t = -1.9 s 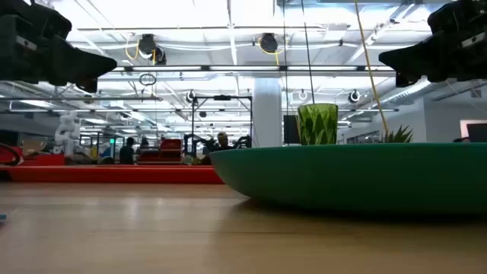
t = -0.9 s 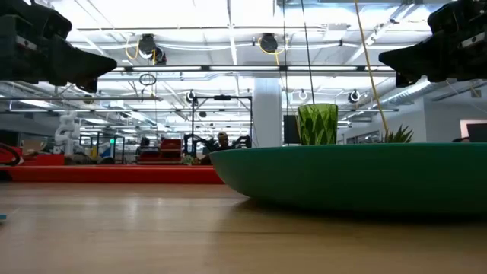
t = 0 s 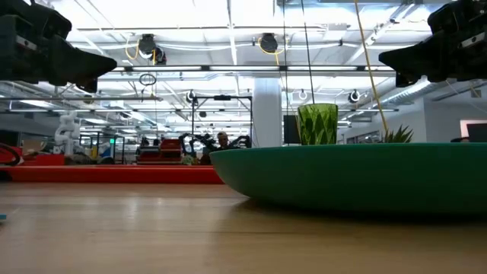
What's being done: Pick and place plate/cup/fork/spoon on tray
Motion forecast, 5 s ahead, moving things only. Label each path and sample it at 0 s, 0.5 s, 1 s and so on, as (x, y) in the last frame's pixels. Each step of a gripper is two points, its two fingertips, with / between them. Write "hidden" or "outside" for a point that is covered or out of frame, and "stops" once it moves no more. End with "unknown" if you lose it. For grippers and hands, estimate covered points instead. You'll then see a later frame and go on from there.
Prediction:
robot's left gripper: (116, 64)/(114, 63) (116, 65)/(114, 63) (116, 64)/(114, 63) (116, 64)/(114, 63) (116, 64)/(114, 63) (116, 65)/(114, 63) (122, 41)/(121, 39) outside outside outside outside
robot's right gripper: (383, 58)/(383, 58) (383, 58)/(383, 58) (383, 58)/(383, 58) (383, 58)/(383, 58) (383, 58)/(383, 58) (383, 58)/(383, 58) (383, 60)/(383, 60) (377, 65)/(377, 65) stops

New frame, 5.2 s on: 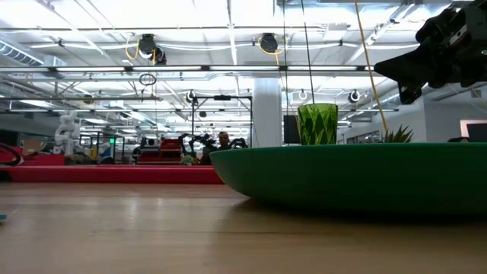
green translucent cup: (318, 137) (318, 137) (318, 137) (318, 137) (318, 137) (318, 137) (318, 137) (318, 125) (318, 110) (317, 95) (294, 86)
robot's left gripper: outside outside outside outside outside (228, 3)/(228, 2) (228, 4)/(227, 3) (228, 4)/(228, 3) (229, 3)/(228, 2) (236, 16)/(236, 14) (242, 34)/(243, 28)
robot's right gripper: (378, 66)/(378, 66) (375, 18)/(375, 18) (358, 4)/(358, 4) (351, 16)/(351, 16) (333, 58)/(333, 58) (322, 92)/(320, 91) (322, 106)/(320, 105) (325, 109)/(325, 109) (325, 98)/(325, 98) (324, 61)/(324, 61) (307, 45)/(307, 45)

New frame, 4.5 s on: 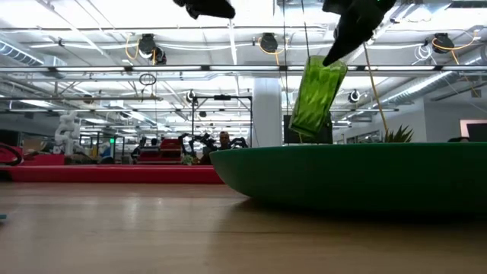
green translucent cup: (317, 95) (294, 86) (279, 78) (273, 72) (268, 63) (262, 54) (260, 49) (255, 44) (245, 36) (229, 38) (211, 42)
robot's left gripper: (236, 16)/(236, 14) (242, 34)/(243, 28) (241, 50)/(248, 44) (242, 76)/(251, 73) (241, 82)/(250, 80) (245, 80)/(252, 77) (245, 77)/(250, 76) (240, 70)/(246, 66) (231, 62)/(238, 54) (208, 62)/(220, 52) (211, 71)/(227, 61)
robot's right gripper: (324, 61)/(324, 61) (307, 45)/(307, 45) (297, 51)/(296, 51) (293, 41)/(293, 41) (287, 25)/(287, 25) (286, 21)/(286, 21) (286, 19)/(286, 20) outside (310, 15)/(306, 25) (310, 31)/(307, 40) (297, 29)/(300, 37)

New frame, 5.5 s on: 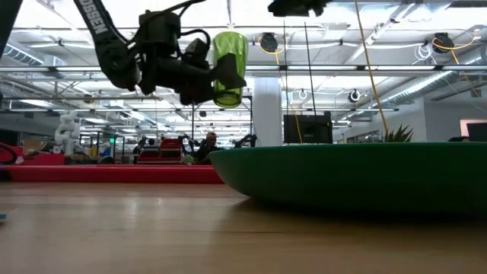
green translucent cup: (229, 69) (238, 72) (241, 72) (247, 73) (268, 82) (289, 91) (289, 99) (290, 108) (290, 114) stops
robot's left gripper: (228, 92)/(247, 83) (234, 94)/(253, 88) (236, 93)/(255, 88) (236, 92)/(255, 89) (225, 84)/(244, 82) (209, 31)/(222, 23) (222, 36)/(227, 30) (261, 60)/(258, 71) (277, 63)/(271, 81) (271, 78)/(265, 91) (268, 84)/(267, 87)
robot's right gripper: (268, 8)/(273, 12) (241, 23)/(242, 23) (247, 32)/(249, 35) (251, 40)/(251, 40) (267, 51)/(267, 51) (298, 60)/(298, 60) (315, 86)/(315, 86) (310, 83)/(310, 83) (309, 82)/(309, 82) (308, 81)/(307, 81) (306, 80)/(303, 80)

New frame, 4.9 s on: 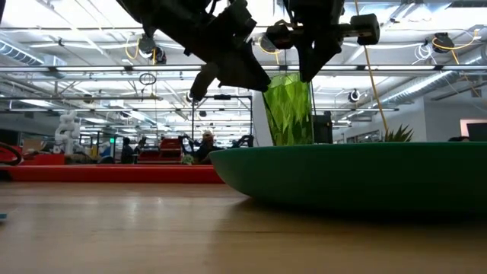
green translucent cup: (290, 114) (290, 107) (290, 94) (292, 58) (288, 38) (286, 33) (288, 29) (289, 26) (291, 18) (272, 13) (222, 24)
robot's left gripper: (269, 83)/(266, 87) (271, 80)/(271, 80) (271, 79)/(271, 79) (271, 35)/(271, 35) (252, 5)/(252, 5) outside outside outside outside outside outside
robot's right gripper: (307, 80)/(305, 80) (300, 77)/(285, 75) (302, 58)/(279, 54) outside/(302, 8) (328, 22)/(318, 31) (318, 38)/(304, 48) (312, 49)/(297, 57) (311, 51)/(298, 57) (311, 42)/(301, 49) (282, 36)/(278, 47) (218, 59)/(228, 60)

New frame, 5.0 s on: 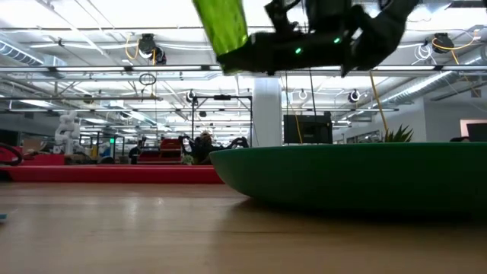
green translucent cup: (222, 24) (190, 36) (191, 43) (192, 53) (188, 51) (184, 47) (179, 50) (166, 61) (149, 72) (130, 89) (115, 109)
robot's left gripper: outside outside (163, 21)/(153, 23) (157, 11)/(145, 14) (178, 21)/(165, 26) (164, 33)/(162, 34) (160, 33)/(160, 33) (146, 44)/(146, 44) (143, 51)/(143, 51) (126, 75)/(126, 75) (120, 89)/(120, 89)
robot's right gripper: (218, 59)/(228, 60) (187, 76)/(199, 70) (190, 72)/(195, 78) (192, 84)/(196, 93) (189, 82)/(192, 90) (188, 82)/(191, 88) (199, 64)/(203, 73) (240, 60)/(240, 63) (269, 53)/(262, 56) (271, 61)/(266, 62) (270, 60)/(265, 61)

